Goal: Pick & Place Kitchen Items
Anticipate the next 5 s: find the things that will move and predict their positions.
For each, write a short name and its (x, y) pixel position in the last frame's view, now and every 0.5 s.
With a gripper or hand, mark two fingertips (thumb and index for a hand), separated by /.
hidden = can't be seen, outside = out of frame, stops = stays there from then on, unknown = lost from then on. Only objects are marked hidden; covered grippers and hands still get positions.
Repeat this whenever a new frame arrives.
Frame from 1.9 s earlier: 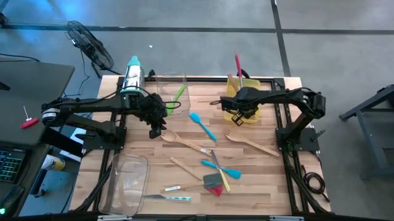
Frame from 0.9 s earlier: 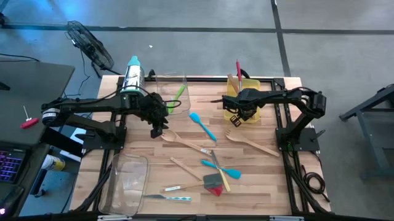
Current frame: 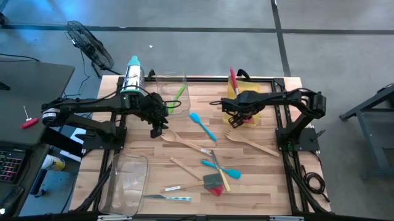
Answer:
robot's right gripper: (243, 119)/(251, 113) (244, 113)/(251, 109) (234, 136)/(239, 131) (235, 154)/(238, 146) (219, 174)/(222, 168) (227, 191)/(231, 185) (225, 191)/(229, 185) (227, 187)/(232, 181) (225, 189)/(230, 183) (222, 197)/(227, 192) (201, 211)/(201, 210)

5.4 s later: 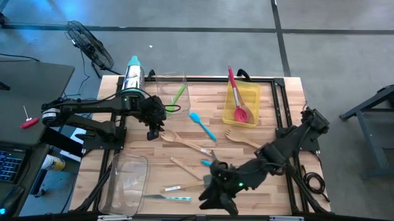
robot's right gripper: (200, 208)/(200, 200) (185, 216)/(185, 213) (209, 193)/(209, 193) (225, 183)/(225, 183) (216, 198)/(216, 198) (216, 199)/(220, 197) (222, 194)/(229, 191) (222, 192)/(228, 188) (223, 190)/(230, 187) stops

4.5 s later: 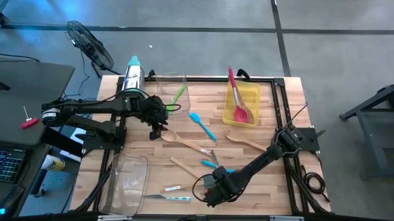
knife with pale yellow handle: (220, 171) (220, 171) (220, 171) (220, 171) (219, 169) (220, 165) (220, 161) (203, 166) (187, 170) (181, 167) (177, 163)
robot's left gripper: (168, 124)/(168, 129) (168, 124)/(168, 129) (168, 124)/(168, 129) (168, 124)/(168, 129) (168, 124)/(168, 129) (168, 124)/(168, 129) (172, 138)/(169, 143) (172, 162)/(167, 166) (179, 161)/(175, 168) (180, 158)/(177, 165) (181, 155)/(179, 161)
robot's right gripper: (224, 189)/(230, 185) (225, 190)/(231, 186) (226, 191)/(232, 188) (227, 190)/(232, 188) (229, 189)/(231, 188) (231, 187)/(233, 186) (223, 179)/(225, 178) (201, 171)/(203, 169) (185, 171)/(186, 168) (181, 164)/(182, 161) (177, 162)/(178, 159)

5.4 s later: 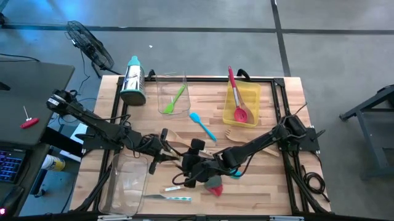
knife with pale yellow handle: (174, 161) (157, 167) (140, 173) (127, 178) (129, 182) (132, 186) stops
robot's left gripper: (181, 155)/(180, 158) (166, 159)/(165, 162) (139, 166)/(139, 170) (122, 186)/(123, 188) (117, 193)/(119, 195) (116, 192)/(122, 199) (119, 192)/(125, 199) (143, 180)/(147, 189) (162, 171)/(164, 182) (174, 177)/(174, 187) (180, 175)/(180, 184)
robot's right gripper: (176, 167)/(178, 158) (181, 170)/(184, 155) (182, 167)/(185, 154) (181, 167)/(185, 154) (180, 162)/(184, 150) (179, 159)/(182, 147) (181, 184)/(178, 172) (195, 193)/(192, 181) (206, 188)/(208, 177) (211, 196)/(215, 185) (209, 193)/(212, 181)

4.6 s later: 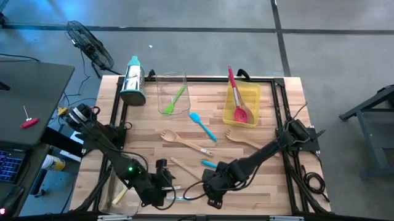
gray spatula with wooden handle: (196, 184) (196, 184) (196, 184) (196, 184) (196, 184) (196, 183) (196, 183) (195, 177) (187, 151) (180, 125) (174, 112)
robot's left gripper: (176, 179)/(175, 190) (182, 176)/(182, 185) (191, 179)/(190, 188) (191, 180)/(190, 189) (192, 179)/(192, 188) (190, 181)/(190, 183) (190, 181)/(190, 184) (191, 175)/(191, 178) (180, 154)/(181, 157) (175, 126)/(175, 129) (170, 85)/(172, 87)
robot's right gripper: (211, 196)/(214, 184) (210, 193)/(213, 182) (214, 200)/(217, 188) (217, 204)/(219, 192) (215, 201)/(217, 189) (215, 202)/(217, 189) (215, 201)/(217, 189) (215, 205)/(216, 192) (212, 218)/(212, 204) (210, 220)/(213, 206) outside/(212, 214)

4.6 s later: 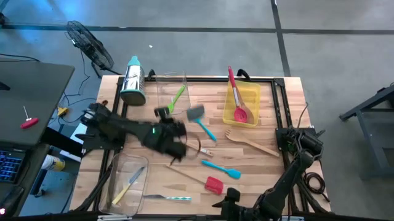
gray spatula with wooden handle: (179, 120) (173, 110) (167, 100) (162, 93) (164, 93) (165, 93) (167, 92) (169, 95) stops
hand on the left: outside outside outside outside outside outside (135, 219)/(128, 216) (145, 216)/(137, 215) outside outside outside
robot's left gripper: (174, 117)/(175, 120) (172, 83)/(174, 84) (174, 86)/(176, 87) (159, 90)/(161, 92) (152, 95)/(152, 97) (159, 95)/(158, 97) (164, 92)/(162, 94) (168, 93)/(166, 97) (167, 85)/(163, 91) (171, 88)/(166, 94) (161, 140)/(160, 148)
robot's right gripper: outside/(212, 207) outside/(212, 215) outside/(215, 215) outside/(217, 208) (211, 216)/(215, 202) (204, 213)/(209, 202) (204, 209)/(210, 198) (204, 207)/(210, 197) (204, 206)/(210, 195) stops

